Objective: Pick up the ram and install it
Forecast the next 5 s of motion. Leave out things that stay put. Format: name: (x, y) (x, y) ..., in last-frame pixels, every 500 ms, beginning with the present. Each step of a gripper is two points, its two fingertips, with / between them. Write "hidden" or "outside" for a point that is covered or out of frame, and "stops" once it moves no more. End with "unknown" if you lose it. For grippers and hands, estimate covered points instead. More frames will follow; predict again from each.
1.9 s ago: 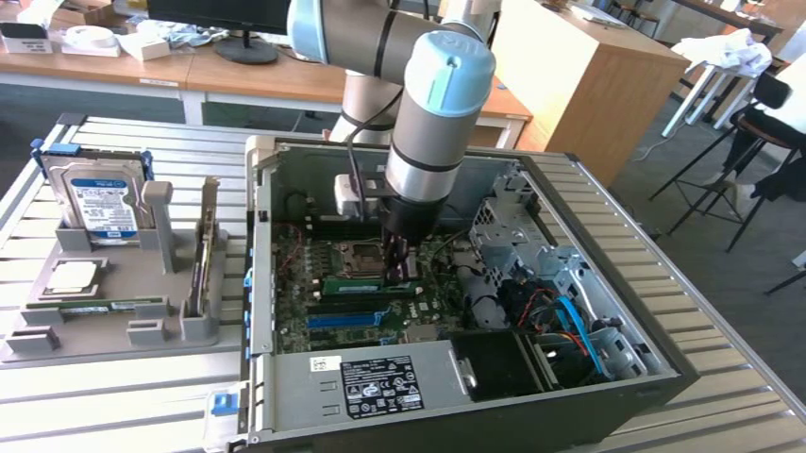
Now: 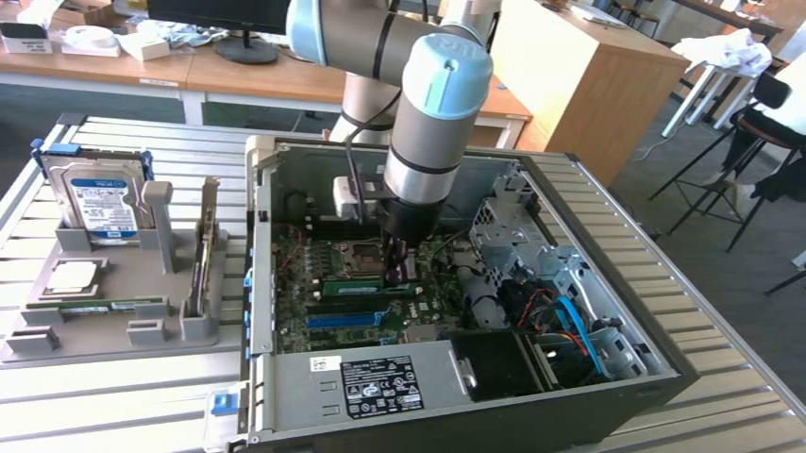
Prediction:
gripper: (388, 283)/(388, 284) (387, 284)/(388, 285) (387, 284)/(388, 285) (386, 280)/(389, 289) (386, 278)/(389, 290) (387, 275)/(390, 287) (390, 264)/(394, 276) (395, 253)/(398, 265) (399, 245)/(403, 258) stops

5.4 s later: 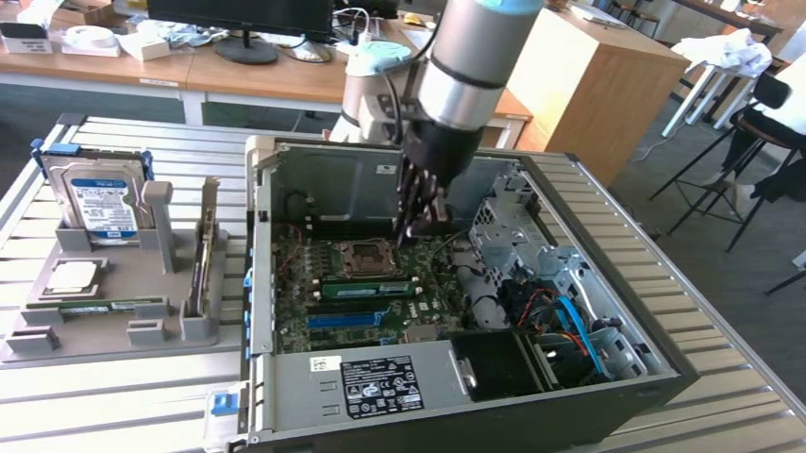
gripper: (402, 231)/(406, 244) (404, 225)/(408, 237) (404, 225)/(408, 237) (404, 225)/(408, 237) (404, 226)/(407, 236) (406, 231)/(406, 231) (406, 231)/(406, 231) (408, 231)/(408, 231) (418, 231)/(418, 231) (426, 231)/(426, 231) (427, 231)/(427, 231)

